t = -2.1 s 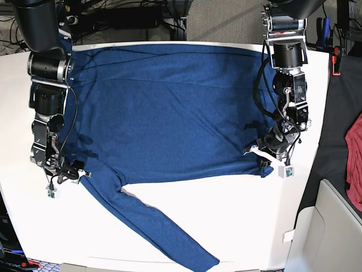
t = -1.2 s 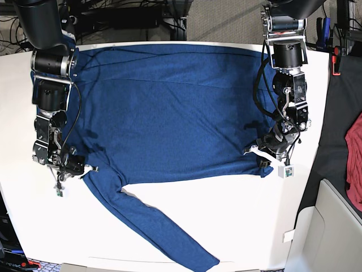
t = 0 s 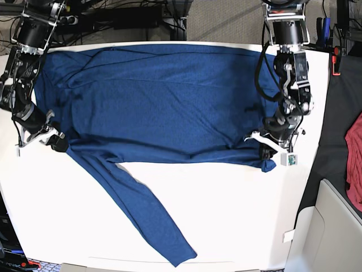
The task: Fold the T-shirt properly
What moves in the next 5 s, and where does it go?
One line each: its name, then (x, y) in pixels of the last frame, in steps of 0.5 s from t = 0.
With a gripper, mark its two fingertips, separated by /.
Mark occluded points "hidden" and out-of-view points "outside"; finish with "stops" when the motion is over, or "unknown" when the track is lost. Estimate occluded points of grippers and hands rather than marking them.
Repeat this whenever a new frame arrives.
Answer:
blue long-sleeved T-shirt: (156, 112) (153, 102) (150, 99) (149, 97) stops
robot's left gripper: (264, 157)/(262, 157) (265, 148)/(263, 148) (278, 134)/(276, 134) (277, 118)/(275, 118) (275, 102)/(273, 102) (274, 96)/(266, 96) (276, 96)/(264, 96) (291, 103)/(278, 105) stops
robot's right gripper: (69, 146)/(68, 146) (56, 131)/(56, 130) (46, 117)/(45, 117) (48, 109)/(47, 109) (50, 101)/(49, 101) (50, 101)/(44, 101) (41, 122)/(35, 121) (68, 162)/(62, 161) (96, 190)/(88, 189) (102, 174)/(91, 172) (105, 166)/(101, 165)

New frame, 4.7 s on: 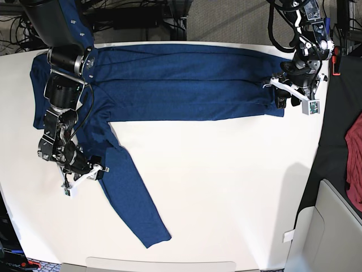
blue long-sleeved T-shirt: (148, 95) (151, 94) (154, 92) (157, 91) (157, 90) (158, 90) (158, 90) (158, 90) (158, 89) (159, 87) (158, 84)
robot's left gripper: (291, 103)/(278, 105) (292, 105)/(279, 106) (290, 103)/(277, 105) (289, 103)/(276, 105) (288, 95)/(276, 97) (287, 97)/(274, 98) (286, 92)/(273, 94) (286, 93)/(273, 95) (286, 94)/(274, 95) (287, 94)/(274, 96) (307, 87)/(298, 90)
robot's right gripper: (104, 171)/(93, 169) (115, 162)/(113, 162) (134, 147)/(132, 147) (205, 100)/(204, 102) (192, 89)/(186, 94) (150, 134)/(142, 137) (140, 164)/(129, 165) (146, 151)/(135, 153) (162, 147)/(161, 148) (212, 144)/(211, 145) (260, 96)/(259, 98)

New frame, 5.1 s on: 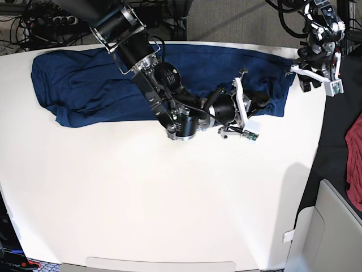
robot's left gripper: (312, 85)/(303, 88) (312, 78)/(304, 81) (312, 76)/(303, 80) (309, 75)/(301, 79) (309, 75)/(300, 79) (300, 80)/(285, 83) (313, 99)/(295, 101) (311, 85)/(293, 83) (298, 82)/(283, 81) (284, 85)/(271, 87) (269, 87)/(259, 88)
robot's right gripper: (264, 93)/(264, 95) (271, 85)/(271, 87) (280, 90)/(280, 92) (285, 83)/(285, 85) (279, 98)/(277, 113) (189, 131)/(181, 144) (143, 117)/(134, 127) (137, 113)/(127, 122) stops

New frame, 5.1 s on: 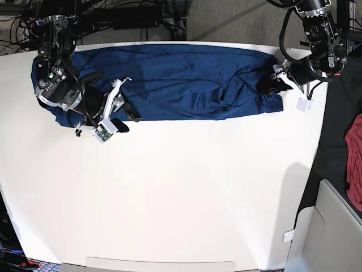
blue long-sleeved T-shirt: (155, 84) (162, 84) (167, 86) (144, 86) (140, 85) stops
robot's left gripper: (267, 86)/(259, 87) (284, 94)/(280, 94) (286, 109)/(281, 108) (215, 102)/(210, 100) (182, 106)/(177, 103) (179, 112)/(167, 105) (207, 94)/(196, 87) (188, 83)/(177, 76) (157, 70)/(148, 60) (180, 95)/(172, 87) (231, 94)/(222, 90)
robot's right gripper: (138, 113)/(128, 123) (125, 116)/(114, 126) (121, 116)/(110, 125) (110, 119)/(99, 127) (102, 122)/(91, 129) (102, 123)/(91, 130) (94, 121)/(82, 128) stops

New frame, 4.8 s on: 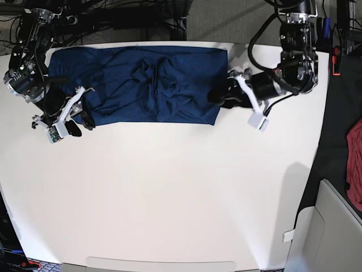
blue long-sleeved T-shirt: (137, 85) (137, 85) (138, 85) (139, 86) (140, 86) (140, 86) (140, 86) (138, 87) (131, 90) (139, 93) (153, 94)
robot's left gripper: (219, 101)/(211, 97) (231, 81)/(222, 78) (225, 78)/(220, 76) (223, 89)/(220, 88) (223, 87)/(219, 86) (222, 87)/(219, 86) (222, 87)/(219, 86) (219, 87)/(215, 86) (219, 87)/(215, 86) (213, 82)/(210, 81) (214, 83)/(211, 82)
robot's right gripper: (94, 121)/(82, 128) (75, 116)/(64, 122) (64, 104)/(52, 109) (53, 83)/(42, 86) (57, 91)/(42, 93) (65, 84)/(45, 85) (80, 88)/(61, 89) (91, 79)/(77, 80) (60, 88)/(58, 88) (72, 118)/(72, 118) (157, 105)/(156, 106)

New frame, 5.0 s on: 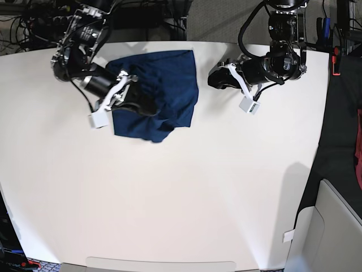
blue long-sleeved T-shirt: (153, 94) (157, 93) (179, 93) stops
robot's left gripper: (214, 83)/(211, 82) (215, 79)/(211, 78) (215, 80)/(212, 79) (216, 86)/(213, 85) (230, 99)/(227, 98) (215, 92)/(212, 90) (188, 101)/(181, 95) (184, 107)/(176, 100) (186, 109)/(178, 101) (188, 109)/(180, 102) (188, 98)/(187, 97)
robot's right gripper: (157, 105)/(156, 106) (173, 103)/(172, 104) (220, 97)/(220, 98) (203, 79)/(198, 85) (153, 118)/(144, 127) (135, 116)/(128, 121) (137, 117)/(130, 121) (133, 116)/(126, 120) (133, 116)/(126, 120) (133, 116)/(126, 120) (128, 118)/(121, 122)

